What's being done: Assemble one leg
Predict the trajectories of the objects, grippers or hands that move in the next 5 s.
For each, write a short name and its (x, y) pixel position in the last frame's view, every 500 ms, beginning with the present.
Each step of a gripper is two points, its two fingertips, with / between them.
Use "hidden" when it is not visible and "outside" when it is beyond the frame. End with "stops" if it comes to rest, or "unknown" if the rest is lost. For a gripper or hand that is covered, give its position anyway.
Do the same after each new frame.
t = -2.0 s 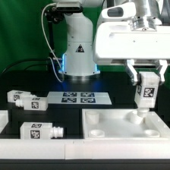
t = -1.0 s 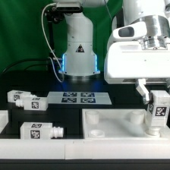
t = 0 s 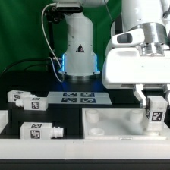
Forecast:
white table leg with tags: (155, 116) (155, 117) (153, 117) (153, 117) (153, 117) (153, 118) (153, 119) stops
gripper: (150, 107)/(164, 107) (148, 108)/(165, 108) (139, 108)/outside (141, 106)/outside (139, 112)/outside (147, 111)/(162, 112) (145, 112)/(157, 115) (145, 112)/(153, 116) (140, 111)/outside (139, 113)/outside (148, 113)/(163, 114)

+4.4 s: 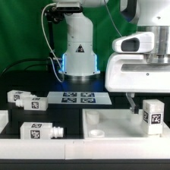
gripper: (139, 113)/outside (145, 113)/(166, 114) (149, 112)/(162, 115) (149, 112)/(156, 117) (144, 110)/(168, 118) (142, 111)/outside (143, 115)/(168, 116) (147, 115)/(162, 117) (148, 114)/(157, 118) (151, 114)/(153, 118) (145, 114)/(168, 120)

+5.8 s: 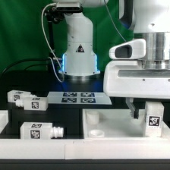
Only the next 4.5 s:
white table leg with tags: (154, 121) (153, 121) (153, 121) (153, 121) (153, 121) (154, 121) (152, 121) (149, 121) (141, 120) (143, 120)
white square tabletop: (124, 126) (124, 126) (124, 126) (125, 126) (124, 126) (124, 126) (124, 125) (121, 124) (115, 122) (117, 124)
gripper: (139, 118)/outside (148, 118)/(162, 120) (150, 117)/(158, 121) (152, 117)/(157, 122) (140, 115)/(168, 121) (139, 118)/outside (147, 118)/(162, 119) (141, 116)/(155, 119) (135, 115)/(148, 119) (129, 94)/(161, 99)

